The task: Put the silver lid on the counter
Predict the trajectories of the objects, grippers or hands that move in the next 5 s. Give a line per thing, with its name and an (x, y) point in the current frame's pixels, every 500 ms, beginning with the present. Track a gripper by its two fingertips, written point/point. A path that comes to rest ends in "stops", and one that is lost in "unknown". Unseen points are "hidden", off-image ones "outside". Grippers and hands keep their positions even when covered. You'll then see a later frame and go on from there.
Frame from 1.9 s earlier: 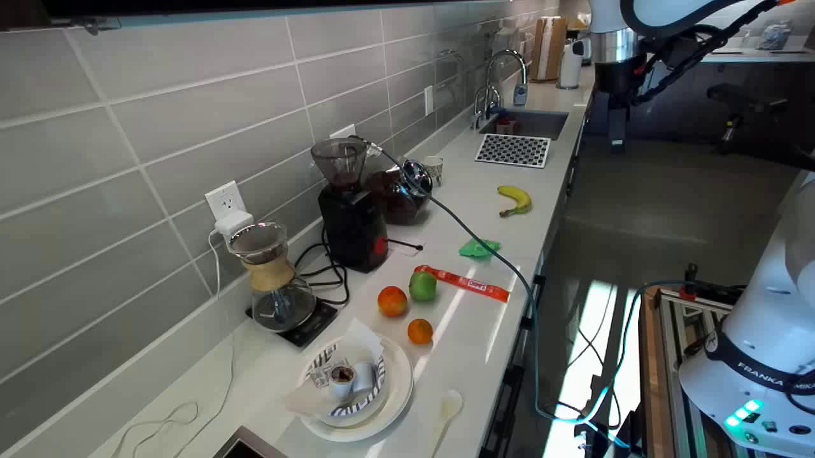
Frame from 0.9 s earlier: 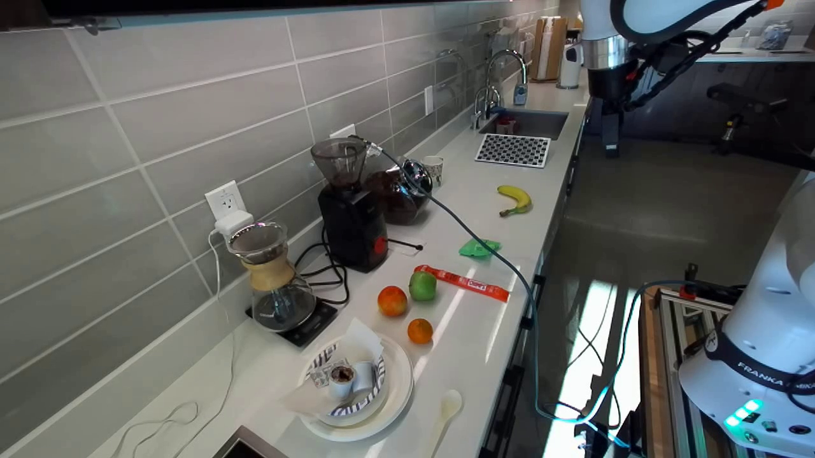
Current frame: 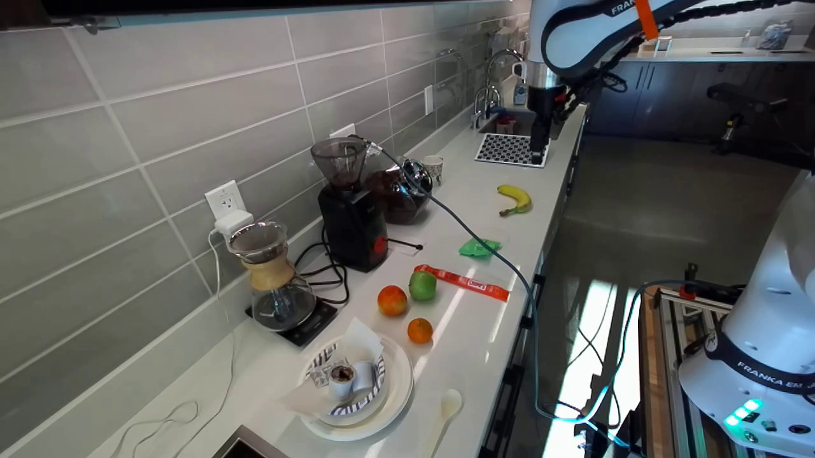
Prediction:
gripper: (544, 145)/(538, 163) (521, 145)/(511, 160) (503, 153)/(492, 167) (498, 151)/(486, 166) (482, 156)/(468, 172) (467, 160)/(453, 174) (459, 156)/(445, 169) (447, 160)/(434, 174) (442, 162)/(429, 176) (439, 163)/(426, 177) (436, 165)/(423, 178)

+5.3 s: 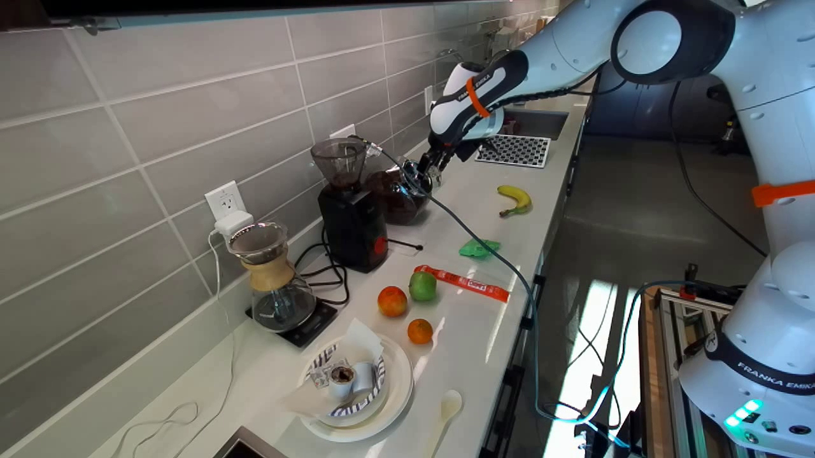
silver lid: (416, 178) (416, 178) (416, 178) (417, 177) (418, 175) (420, 173) (429, 165) (451, 163) (476, 168) (478, 183) (479, 198)
gripper: (434, 165)/(421, 179) (430, 169)/(419, 180) (427, 173)/(421, 180) (427, 173)/(421, 180) (427, 173)/(420, 179) (429, 170)/(422, 176) (440, 162)/(433, 169) (462, 157)/(455, 164) (487, 160)/(479, 167) (495, 178)/(486, 184) (489, 192)/(480, 197)

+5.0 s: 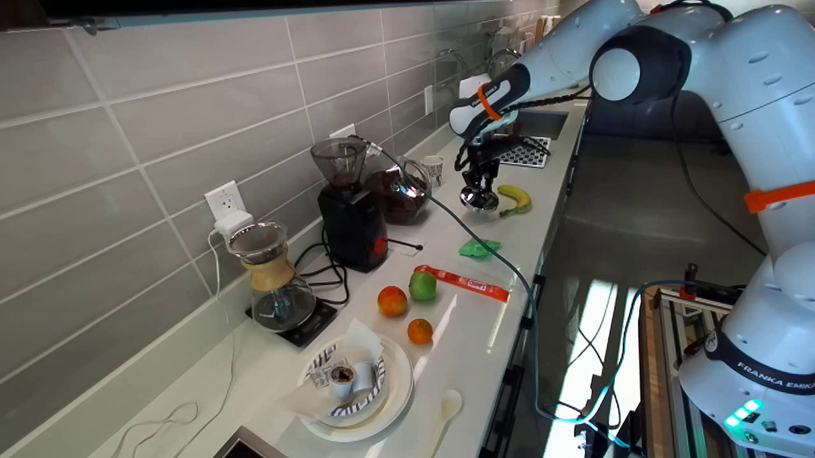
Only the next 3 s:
silver lid: (479, 198) (474, 206) (471, 213) stops
gripper: (489, 192)/(480, 197) (482, 200)/(472, 205) (480, 205)/(471, 210) (480, 206)/(471, 211) (481, 206)/(469, 212) (483, 199)/(464, 209) (486, 177)/(466, 187)

